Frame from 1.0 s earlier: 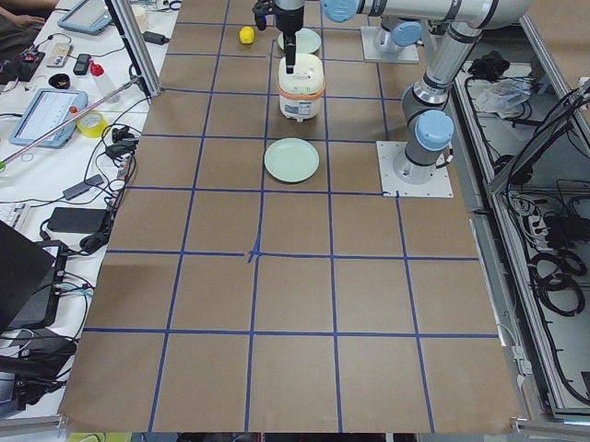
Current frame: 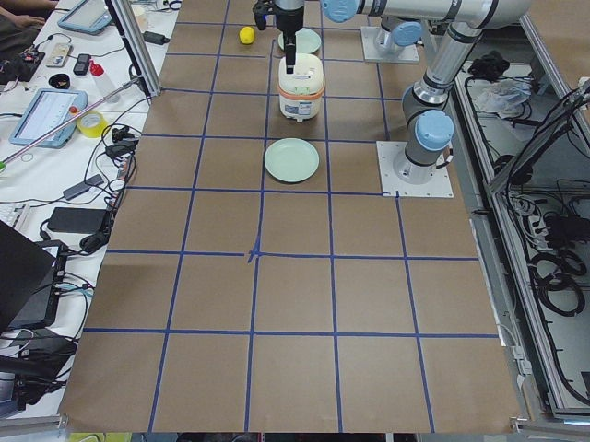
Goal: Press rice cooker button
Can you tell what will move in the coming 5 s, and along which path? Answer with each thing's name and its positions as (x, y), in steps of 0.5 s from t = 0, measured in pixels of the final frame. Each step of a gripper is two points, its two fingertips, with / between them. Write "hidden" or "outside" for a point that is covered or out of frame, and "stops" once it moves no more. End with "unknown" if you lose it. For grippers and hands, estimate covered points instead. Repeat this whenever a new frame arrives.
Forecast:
right gripper: outside outside outside (295, 22)/(295, 20) (298, 32)/(298, 30) (300, 44)/(300, 42) (302, 52)/(302, 50) (302, 54)/(302, 53) (302, 57)/(302, 55) (300, 52)/(300, 50) (297, 38)/(297, 37)

